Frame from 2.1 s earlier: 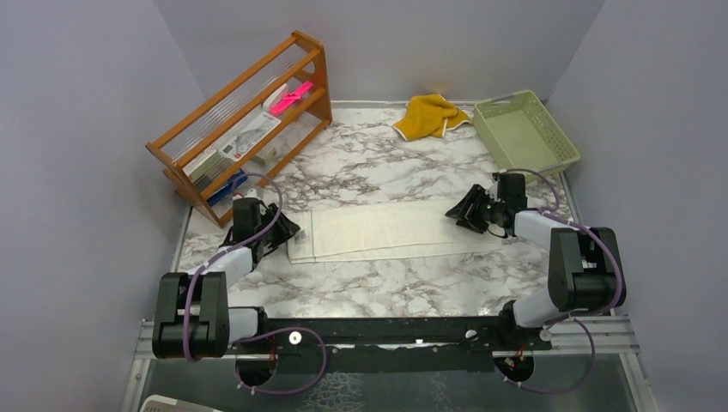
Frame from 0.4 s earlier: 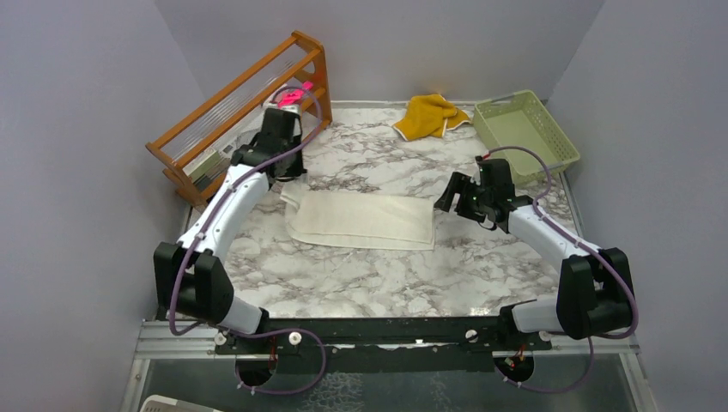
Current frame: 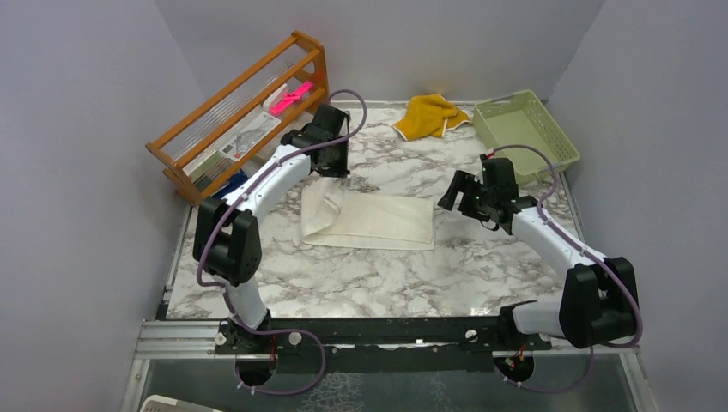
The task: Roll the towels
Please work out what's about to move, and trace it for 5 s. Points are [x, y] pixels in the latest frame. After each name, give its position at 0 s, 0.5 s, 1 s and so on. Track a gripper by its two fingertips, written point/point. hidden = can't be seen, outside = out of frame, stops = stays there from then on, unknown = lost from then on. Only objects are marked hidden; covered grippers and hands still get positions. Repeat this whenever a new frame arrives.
white towel: [366, 217] [378, 219] [379, 220] [384, 222] [385, 222] [385, 221] [377, 215] [368, 208] [368, 201] [367, 195] [366, 196]
robot's left gripper: [345, 176]/[346, 176] [393, 190]/[393, 190] [408, 198]/[408, 198] [417, 201]/[417, 201] [406, 193]/[421, 190] [370, 207]/[371, 207] [349, 229]/[349, 229] [360, 251]/[360, 251] [368, 200]/[368, 200] [340, 212]/[340, 212] [350, 216]/[350, 216]
robot's right gripper: [440, 203]/[464, 211] [442, 204]/[466, 212] [443, 203]/[467, 211] [443, 205]/[467, 213] [443, 198]/[467, 204] [410, 221]/[419, 222] [402, 211]/[411, 212] [375, 173]/[385, 173] [376, 161]/[388, 158] [370, 210]/[371, 210] [362, 220]/[363, 220]

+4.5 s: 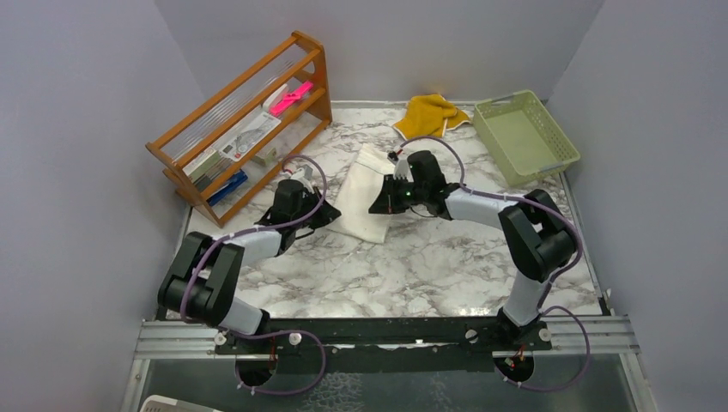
white towel: [367, 195] [366, 196] [365, 197] [363, 199] [362, 200] [362, 200] [361, 201] [360, 201] [360, 201] [359, 202] [357, 207]
robot's left gripper: [340, 212]/[340, 212] [350, 215]/[350, 215] [346, 226]/[346, 226] [345, 237]/[345, 237] [347, 220]/[347, 220] [342, 231]/[342, 231] [339, 231]/[339, 231] [332, 231]/[333, 231] [318, 218]/[324, 216] [315, 219]/[321, 217] [312, 222]/[317, 220]
robot's right gripper: [370, 209]/[371, 209] [362, 219]/[363, 219] [372, 227]/[372, 227] [390, 221]/[390, 221] [386, 212]/[387, 212] [373, 234]/[374, 233] [375, 233]/[376, 233] [377, 210]/[388, 204] [360, 260]/[363, 240] [358, 250]/[358, 237] [355, 248]/[355, 247]

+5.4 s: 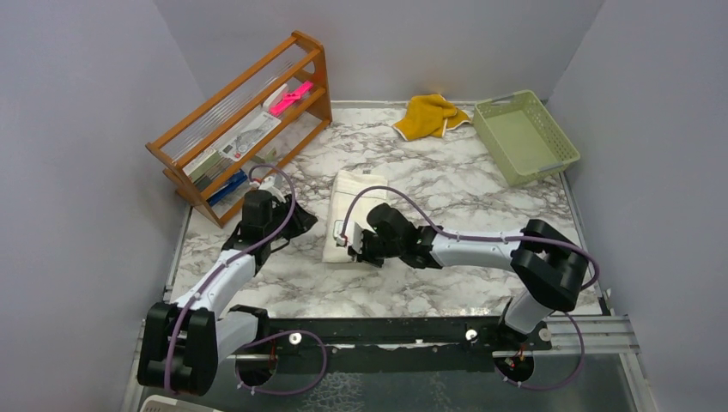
robot's left gripper: [310, 220]/[316, 218] [315, 218]/[320, 216] [321, 215]/[326, 214] [330, 226]/[330, 226] [347, 242]/[347, 241] [331, 233]/[332, 233] [333, 232]/[333, 232] [333, 232]/[333, 232] [332, 232]/[333, 232] [315, 209]/[318, 207] [316, 218]/[319, 217]
robot's right gripper: [352, 258]/[352, 257] [342, 227]/[343, 226] [350, 246]/[350, 246] [349, 246]/[350, 246] [349, 245]/[350, 245] [350, 244]/[352, 243] [347, 245]/[352, 228] [355, 258]/[357, 241] [357, 246]/[358, 240] stops

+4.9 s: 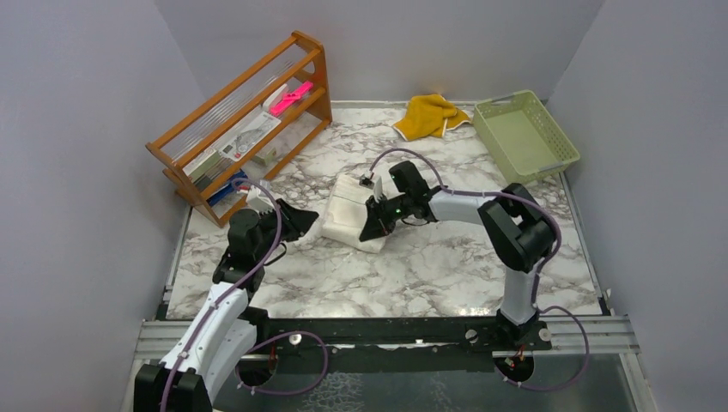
robot's left gripper: [314, 213]/[317, 212] [327, 220]/[329, 220] [341, 234]/[341, 234] [336, 230]/[336, 230] [337, 227]/[337, 227] [338, 226]/[338, 226] [337, 225]/[337, 225] [312, 196]/[321, 194] [318, 218]/[326, 216] [325, 222]/[332, 219] [329, 220]/[335, 218]
robot's right gripper: [360, 239]/[361, 238] [356, 247]/[357, 247] [355, 248]/[356, 248] [350, 237]/[362, 226] [348, 266]/[354, 231] [349, 253]/[356, 222] [351, 234]/[351, 232] [346, 248]/[347, 245] [340, 235]/[341, 234] [341, 239]/[343, 239] [346, 236]/[358, 225]

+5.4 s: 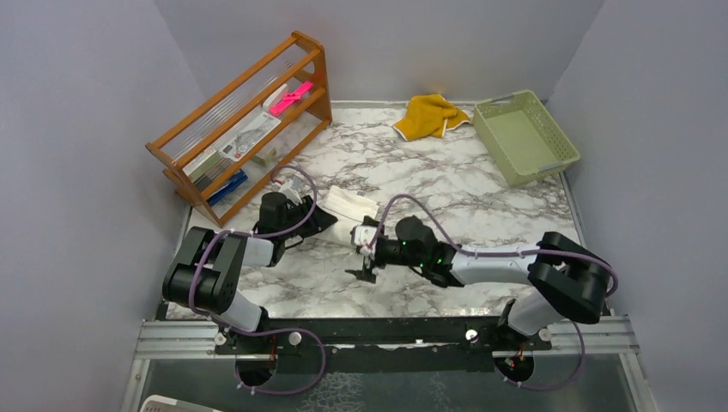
robot's left gripper: [330, 219]/[335, 218] [330, 219]/[336, 217] [329, 219]/[335, 217] [326, 220]/[333, 219] [306, 190]/[315, 187] [312, 209]/[320, 206] [338, 214]/[346, 212] [343, 213]/[350, 211] [346, 209]/[352, 208] stops
robot's right gripper: [346, 267]/[351, 231] [346, 257]/[349, 227] [341, 249]/[345, 221] [340, 238]/[342, 227] [347, 237]/[349, 232] [356, 233]/[357, 232] [360, 233]/[362, 234] [361, 226]/[364, 226] [367, 199]/[386, 180] [346, 213]/[364, 180] [350, 235]/[352, 202]

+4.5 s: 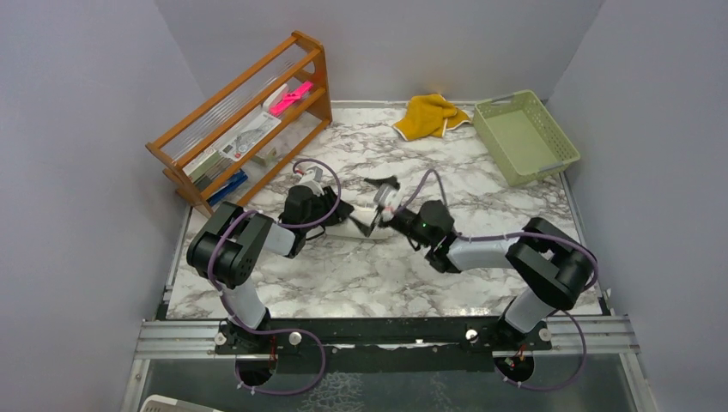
white towel: [359, 223] [359, 223] [359, 223] [359, 222] [357, 218] [356, 215] [356, 217] [358, 221] [360, 222] [363, 211] [365, 201]
robot's left gripper: [347, 209]/[353, 208] [347, 208]/[354, 207] [348, 208]/[354, 207] [336, 204]/[343, 202] [304, 185]/[316, 182] [319, 221]/[329, 217] [325, 224]/[343, 211] [334, 213]/[344, 197] [343, 209]/[346, 205] [353, 183]/[357, 181] [365, 177]/[368, 179]
robot's right gripper: [347, 210]/[366, 178] [350, 235]/[352, 202] [355, 244]/[353, 220] [353, 232]/[354, 221] [350, 215]/[355, 207] [348, 214]/[352, 212] [349, 214]/[352, 213] [349, 217]/[352, 217] [348, 219]/[355, 217] [379, 194]/[382, 188] [385, 198]/[381, 188]

